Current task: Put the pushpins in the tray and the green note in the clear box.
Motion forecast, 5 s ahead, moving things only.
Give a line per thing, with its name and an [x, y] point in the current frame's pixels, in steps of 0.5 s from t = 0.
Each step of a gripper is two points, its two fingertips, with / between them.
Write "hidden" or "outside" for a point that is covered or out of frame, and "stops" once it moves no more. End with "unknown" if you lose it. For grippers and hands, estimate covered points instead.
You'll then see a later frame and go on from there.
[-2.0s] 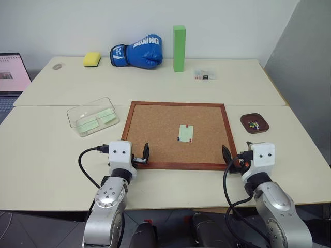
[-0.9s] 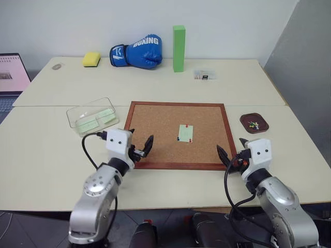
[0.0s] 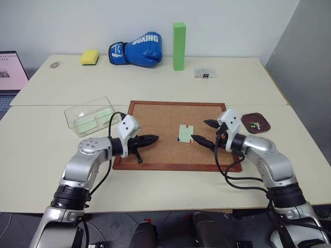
red pushpin: [187, 126] [188, 126] [187, 125] [186, 125] [182, 116] [203, 115] [227, 116] [252, 116] [252, 116] hidden [253, 116]
left gripper: [158, 136]/[159, 137] [160, 142]/[161, 144] [159, 141]/[160, 143] stops
right gripper: [191, 135]/[203, 121] [182, 128]/[193, 115] [182, 127]/[189, 120] [184, 125]/[185, 123] [179, 115]/[180, 114] [200, 115]/[202, 114] [224, 116]/[228, 114] [248, 117]/[253, 115] [246, 101]/[265, 101] [206, 113]/[219, 104] [182, 143]/[191, 130]

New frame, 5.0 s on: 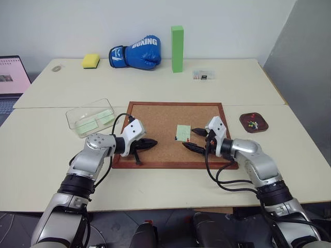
red pushpin: [188, 139] [188, 139] [187, 139] [180, 131] [192, 125] hidden hidden hidden [249, 121] [248, 121] hidden
right gripper: [182, 143]/[191, 130] [178, 145]/[184, 136] [184, 139]/[185, 137] [178, 131]/[179, 129] [190, 123]/[191, 122] [246, 111]/[247, 110] [265, 112]/[266, 111] [254, 120]/[256, 119] [249, 123]/[256, 119] [257, 102]/[277, 100] [225, 98]/[241, 92]

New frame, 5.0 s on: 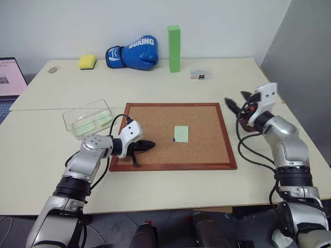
blue pushpin: [174, 139] [174, 139] [174, 139] [174, 139] [173, 136] [173, 119] [178, 117] [177, 125] [175, 129] stops
left gripper: [155, 143]/[155, 145] [155, 143]/[155, 145] [155, 143]/[155, 145] [154, 143]/[155, 145] [154, 143]/[155, 145] [155, 142]/[156, 145] [161, 135]/[164, 144] [174, 115]/[176, 137] [180, 122]/[179, 146] [180, 131]/[180, 141] [181, 136]/[181, 138]
right gripper: [225, 98]/[241, 92] [176, 136]/[186, 122] [165, 145]/[173, 131] [166, 144]/[170, 137] [170, 135]/[171, 134] [170, 119]/[171, 117] [175, 116]/[176, 114] [175, 123]/[175, 121] [172, 128]/[173, 127] [172, 129]/[172, 127] [174, 126]/[175, 124]

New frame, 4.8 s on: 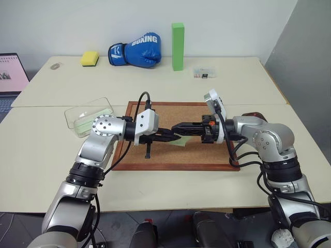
green note: [179, 139] [181, 140] [186, 137] [194, 133] [194, 135] [192, 134] [192, 132] [186, 128] [115, 98] hidden hidden
left gripper: [180, 136]/[181, 138] [181, 137]/[181, 139] [186, 135]/[186, 137] [193, 132]/[194, 133] [193, 133]/[193, 135] [191, 132]/[191, 134] [191, 130]/[191, 132] [186, 126]/[186, 128] [113, 97]/[115, 98] [79, 94]/[90, 93] [92, 96]/[115, 94]
right gripper: [171, 129]/[172, 128] [179, 121]/[180, 119] [216, 111]/[217, 110] [263, 110]/[265, 109] [258, 122]/[259, 120] [255, 126]/[258, 124] [258, 110]/[277, 110] [232, 101]/[251, 96] [188, 116]/[201, 97] [170, 120]/[181, 98] [178, 118]/[193, 101]

